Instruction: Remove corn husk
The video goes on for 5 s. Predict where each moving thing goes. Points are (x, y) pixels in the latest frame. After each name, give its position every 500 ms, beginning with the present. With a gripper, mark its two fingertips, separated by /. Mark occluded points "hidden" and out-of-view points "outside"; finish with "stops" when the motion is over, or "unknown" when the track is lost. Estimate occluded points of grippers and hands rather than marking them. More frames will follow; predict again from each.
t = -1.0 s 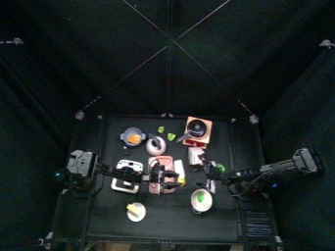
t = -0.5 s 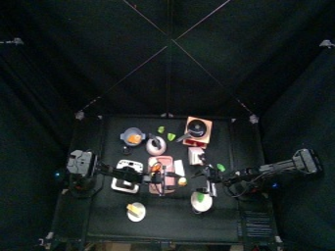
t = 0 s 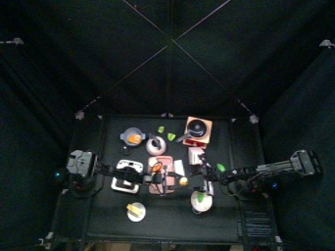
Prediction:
green corn husk piece: (184, 183) (185, 184) (185, 183) (185, 183) (185, 183) (186, 183) (187, 184) (187, 184) (187, 183) (188, 181) (190, 179)
robot's right gripper: (191, 189)/(190, 176) (190, 188)/(188, 176) (189, 186)/(189, 177) (191, 183)/(190, 179) (194, 185)/(193, 177) (194, 186)/(192, 175) (191, 187)/(190, 176) (191, 187)/(189, 177) (191, 185)/(190, 176) (193, 182)/(192, 176) (193, 179)/(192, 175)

